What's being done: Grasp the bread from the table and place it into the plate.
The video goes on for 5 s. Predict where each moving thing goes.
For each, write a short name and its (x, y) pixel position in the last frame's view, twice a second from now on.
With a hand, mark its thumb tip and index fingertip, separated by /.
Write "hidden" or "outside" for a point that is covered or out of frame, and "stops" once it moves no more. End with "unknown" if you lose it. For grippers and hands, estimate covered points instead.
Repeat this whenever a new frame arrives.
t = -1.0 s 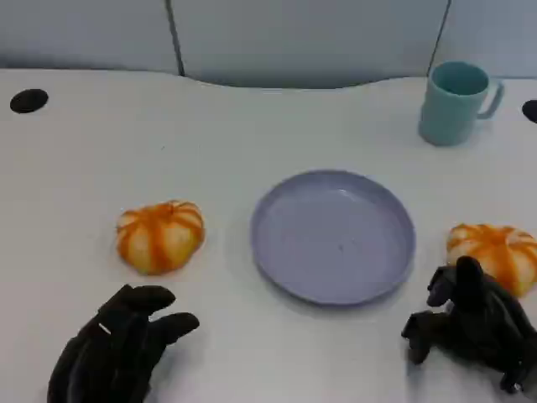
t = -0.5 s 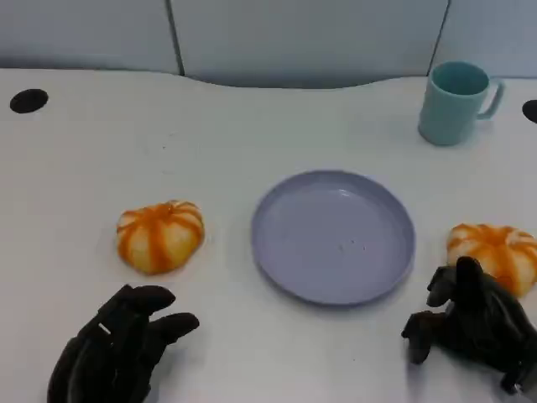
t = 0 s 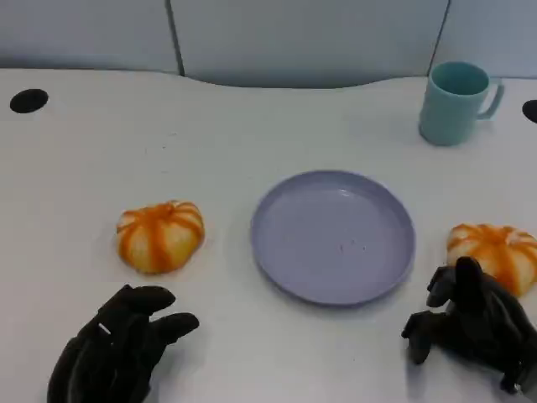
orange-striped round bread: (160, 237) (160, 237) (160, 237) (160, 237) (160, 237) (160, 237) (161, 237) (168, 237) (174, 237) (177, 225) (189, 174)
left robot hand: (197, 322)/(174, 297) (184, 271)/(180, 251) (180, 291)/(186, 191) (174, 287)/(196, 173) (163, 276)/(196, 178) (150, 276)/(187, 189) (144, 286)/(175, 202) (153, 279)/(178, 207) (161, 272)/(180, 211) (164, 260)/(181, 205) (173, 212)/(192, 157)
right robot hand: (416, 361)/(432, 303) (413, 360)/(429, 302) (409, 359)/(425, 301) (403, 358)/(420, 301) (403, 359)/(420, 302) (403, 359)/(420, 302) (404, 359)/(420, 301) (406, 364)/(423, 306) (409, 368)/(426, 310) stops

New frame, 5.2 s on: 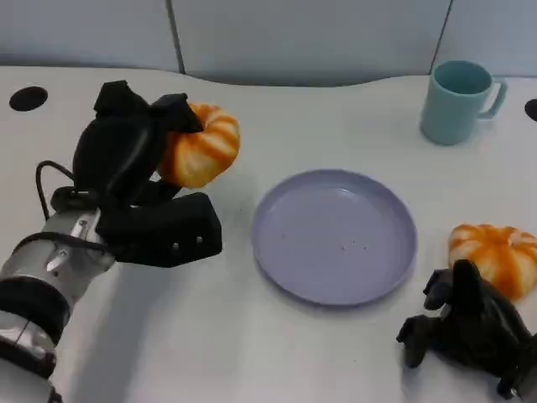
orange-striped round bread: (196, 144) (285, 164) (325, 200) (336, 227) (336, 246) stops
left robot hand: (180, 184)/(201, 128) (256, 196)/(294, 149) (292, 226)/(337, 183) (302, 245)/(346, 193) (292, 252)/(335, 187) (274, 248)/(308, 185) (256, 244)/(282, 183) (232, 272)/(242, 228) (206, 321)/(194, 304) (208, 320)/(186, 307) (201, 304)/(178, 293)
right robot hand: (412, 365)/(429, 307) (412, 369)/(429, 311) (407, 372)/(424, 314) (405, 373)/(423, 315) (405, 373)/(423, 315) (407, 372)/(425, 314) (409, 371)/(426, 313) (410, 371)/(426, 313) (409, 371)/(425, 314) (410, 373)/(426, 315) (417, 364)/(435, 308)

